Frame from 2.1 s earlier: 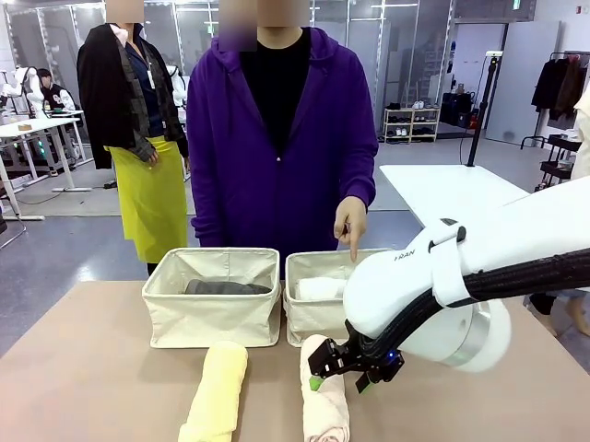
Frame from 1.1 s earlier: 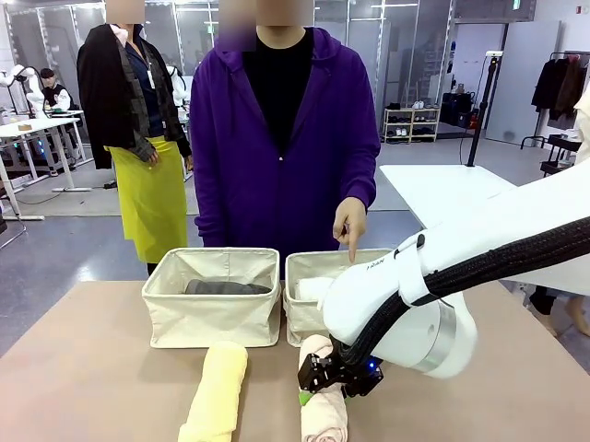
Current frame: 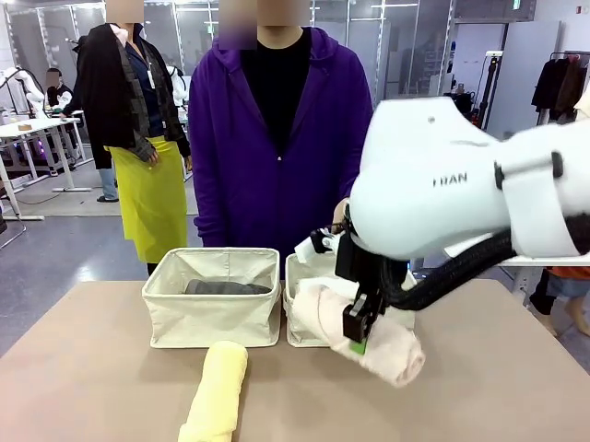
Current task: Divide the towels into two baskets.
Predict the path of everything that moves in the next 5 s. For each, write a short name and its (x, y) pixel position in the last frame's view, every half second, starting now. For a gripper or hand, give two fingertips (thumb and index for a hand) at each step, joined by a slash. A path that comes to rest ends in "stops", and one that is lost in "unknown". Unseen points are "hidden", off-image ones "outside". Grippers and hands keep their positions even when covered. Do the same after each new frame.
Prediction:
rolled pink towel: (358, 334) (357, 320) (355, 267) (349, 263) (348, 274) (353, 283) (351, 284) (351, 284) hidden hidden hidden
hand on the right: (334, 233)/(348, 259) outside outside outside outside outside outside outside outside outside (338, 268)/(345, 284)
robot's right gripper: (368, 331)/(358, 346) (369, 322)/(361, 338) (364, 257)/(367, 274) (357, 256)/(362, 270) (354, 254)/(363, 282) (352, 253)/(361, 282) (352, 256)/(360, 282) (352, 256)/(360, 282) (361, 253)/(366, 280) (437, 258)/(433, 278) (582, 292)/(587, 286)

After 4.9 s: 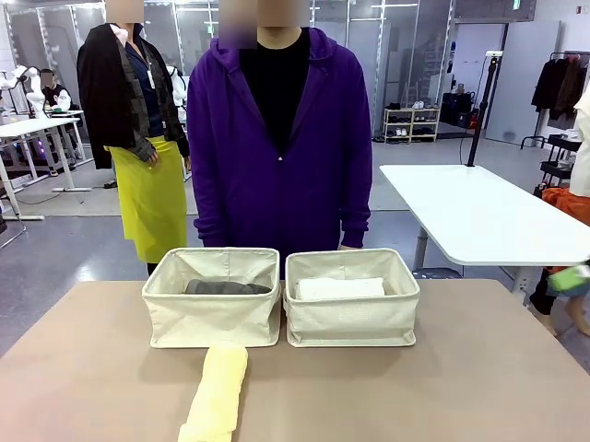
hand on the right: (338, 268)/(345, 284) (339, 269)/(346, 285) (343, 269)/(349, 285) (347, 233)/(356, 252) (348, 234)/(360, 259) (343, 232)/(355, 257) (329, 233)/(342, 257) stops
robot's left gripper: outside outside outside outside outside (19, 274)/(13, 307) (123, 299)/(99, 329) (193, 338)/(162, 364) (231, 374)/(196, 398) (236, 396)/(207, 412) (230, 403)/(219, 409)
robot's right gripper: (552, 285)/(555, 283) outside outside stops

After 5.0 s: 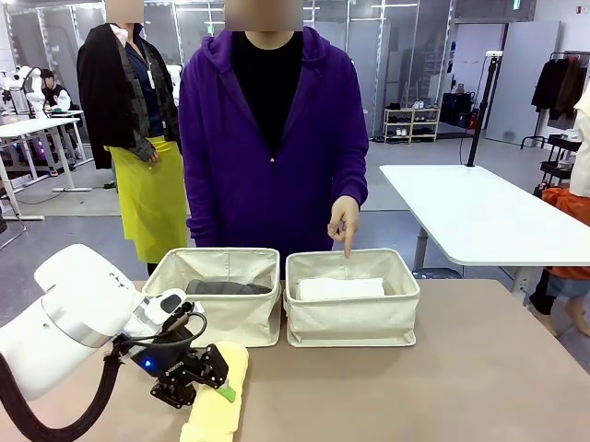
rolled yellow towel: (217, 397) (217, 389) (199, 378) (194, 381) (216, 346) (280, 291) (331, 259) (343, 254) (346, 264) (346, 284) (346, 283)
robot's left gripper: (230, 403)/(219, 409) (234, 390)/(219, 396) (204, 396)/(193, 389) (204, 395)/(194, 388) (221, 364)/(213, 354) (281, 296)/(279, 283) (325, 263)/(325, 249) (337, 259)/(335, 245) (343, 269)/(339, 238) (346, 273)/(341, 239) (347, 273)/(342, 238)

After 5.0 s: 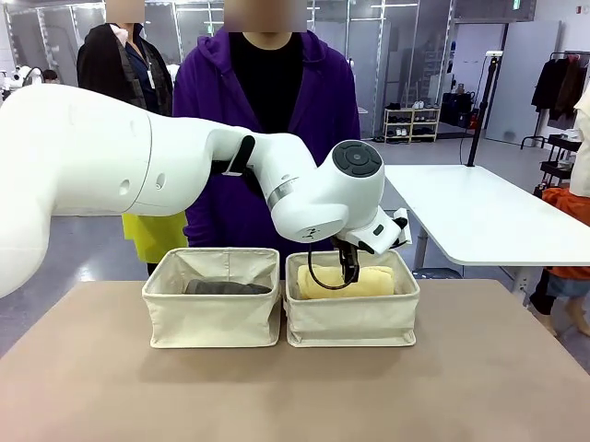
robot's left gripper: (347, 273)/(342, 238) (347, 273)/(342, 239) (347, 273)/(342, 239) (338, 269)/(319, 241) (295, 267)/(269, 260) (190, 275)/(168, 289) (104, 238)/(83, 262) (30, 234)/(13, 266) outside outside outside

